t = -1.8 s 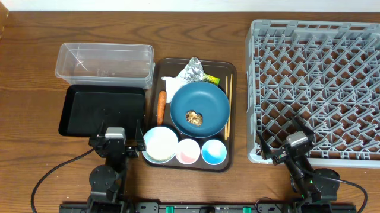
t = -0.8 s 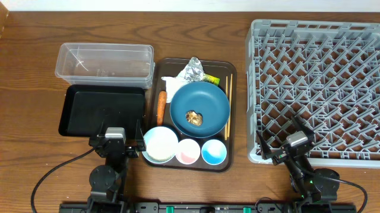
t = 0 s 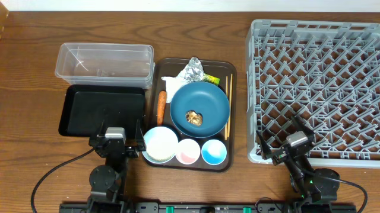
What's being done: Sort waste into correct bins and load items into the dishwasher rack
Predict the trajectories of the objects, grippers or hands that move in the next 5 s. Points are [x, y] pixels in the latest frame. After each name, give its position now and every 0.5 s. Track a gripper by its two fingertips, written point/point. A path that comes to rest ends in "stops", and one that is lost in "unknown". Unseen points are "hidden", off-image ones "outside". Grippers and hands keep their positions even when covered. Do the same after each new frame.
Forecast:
robot's left gripper: [105, 121]/[137, 121] [105, 121]/[137, 121] [105, 121]/[137, 121] [105, 121]/[137, 121] [112, 120]/[144, 123] [123, 117]/[154, 124] [119, 105]/[151, 109] [142, 108]/[169, 109] [155, 114]/[178, 117] [159, 122]/[179, 125] [165, 140]/[180, 144]
robot's right gripper: [257, 130]/[286, 116] [257, 130]/[286, 116] [257, 130]/[286, 116] [257, 130]/[286, 116] [257, 130]/[286, 116] [254, 132]/[282, 116] [261, 110]/[288, 99] [247, 95]/[269, 93] [243, 95]/[263, 93] stops

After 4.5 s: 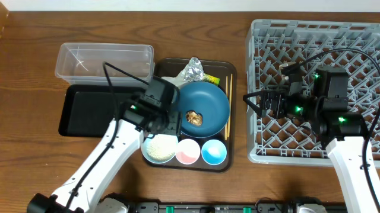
pink cup: [188, 151] [188, 151] [188, 151] [188, 152] [184, 139] [184, 117] [200, 108] [248, 108] [296, 108] [323, 114] [321, 124]
robot's left gripper: [159, 122]/[179, 125] [165, 140]/[180, 144] [176, 148]/[183, 151] [178, 148]/[181, 149] [176, 143]/[177, 143] [172, 107]/[172, 107] [183, 107]/[183, 107] [181, 104]/[185, 107] [174, 100]/[185, 103] [173, 101]/[184, 103] [171, 107]/[186, 108]
robot's right gripper: [243, 95]/[263, 93] [244, 95]/[265, 93] [245, 94]/[266, 92] [245, 94]/[265, 92] [246, 94]/[265, 92] [230, 94]/[239, 84] [199, 120]/[204, 101] [197, 118]/[200, 107] [278, 96]/[289, 96] [326, 116]/[337, 126] [311, 113]/[331, 133]

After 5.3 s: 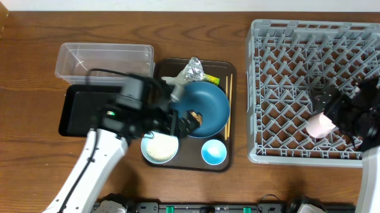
light blue cup: [214, 152] [214, 152] [209, 150] [196, 108] [198, 105] [198, 105] [215, 101] [299, 90] [359, 118] [354, 128] [357, 130]
robot's left gripper: [180, 122]/[199, 127] [194, 144]/[207, 152] [199, 143]/[200, 143] [183, 103]/[183, 103] [188, 102]/[188, 102] [188, 102]/[188, 103] [187, 100]/[189, 105] [180, 95]/[184, 100] [179, 95]/[184, 100] [179, 96]/[184, 100] [157, 107]/[183, 113]
robot's right gripper: [310, 92]/[329, 109] [298, 92]/[318, 105] [298, 93]/[318, 106] [250, 102]/[268, 96] [203, 124]/[208, 99] [197, 126]/[199, 98] [202, 119]/[204, 100] [303, 92]/[319, 97] [355, 113]/[367, 129] [348, 109]/[364, 135] [312, 84]/[331, 95]

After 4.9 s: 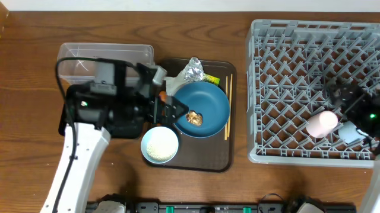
dark blue plate: [200, 109] [201, 112] [202, 115] [167, 113] [122, 110] [91, 101] [88, 103] [140, 82] [192, 93] [274, 70] [351, 43]
brown food scrap: [194, 118] [194, 120] [194, 122] [167, 120] [134, 117] hidden hidden [118, 117] hidden hidden hidden
robot's left gripper: [163, 105]/[186, 111] [159, 108]/[178, 111] [174, 116]/[176, 116] [170, 112]/[170, 112] [85, 119]/[85, 119] [75, 113]/[76, 113] [71, 106]/[72, 106] [106, 88]/[107, 88] [160, 94]/[161, 94] [160, 95]/[184, 98] [160, 95]/[185, 99]
robot's right gripper: [324, 84]/[341, 99] [296, 87]/[317, 96] [297, 88]/[317, 98] [297, 88]/[317, 98] [297, 87]/[318, 96] [298, 85]/[319, 95] [298, 85]/[318, 95] [269, 94]/[285, 90] [218, 97]/[231, 88] [271, 72]/[271, 72] outside

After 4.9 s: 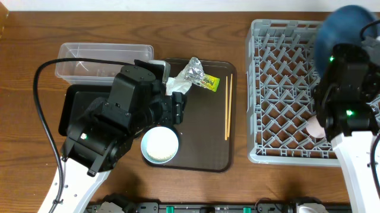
dark blue plate: [346, 43] [373, 46] [372, 50] [370, 53] [360, 59] [344, 65] [335, 67] [330, 68] stops
light blue bowl: [160, 145] [160, 145] [160, 145] [160, 145] [160, 145] [160, 145] [160, 145] [160, 145] [160, 148] [155, 142] [142, 125]
white rice: [160, 147] [160, 147] [160, 147] [160, 147] [160, 147] [160, 147] [160, 147] [160, 147] [161, 149] [155, 146] [142, 135]
robot's left gripper: [160, 95]/[185, 99] [160, 97]/[184, 100] [159, 97]/[184, 101] [158, 99]/[184, 103] [158, 100]/[186, 104] [157, 101]/[187, 106] [147, 114]/[178, 119] [159, 149]/[177, 153] [175, 157]/[182, 159] [176, 159]/[176, 159] [158, 124]/[159, 124]
robot's right gripper: outside outside outside outside [363, 49]/outside [323, 46]/[356, 43] [271, 59]/[302, 62] [235, 88]/[259, 91] stops

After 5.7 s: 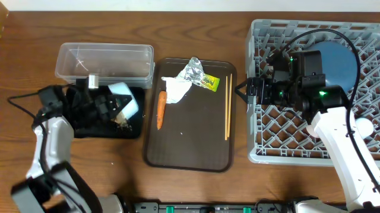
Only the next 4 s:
light blue bowl: [123, 101] [125, 104] [123, 102] [120, 99] [119, 98] [120, 97] [139, 90] [188, 76] [237, 61]
robot's left gripper: [130, 98]/[130, 98] [129, 101]/[129, 101] [127, 100]/[128, 100] [121, 95]/[121, 95] [123, 95]/[123, 95] [123, 92]/[123, 92] [130, 88]/[130, 88] [167, 68]/[167, 68] [244, 60]/[245, 60]
robot's right gripper: [235, 88]/[259, 90] [235, 88]/[259, 91] [235, 88]/[259, 91] [235, 88]/[259, 92] [235, 90]/[259, 94] [235, 91]/[259, 95] [236, 94]/[260, 96] [262, 80]/[289, 81] [274, 79]/[300, 87]

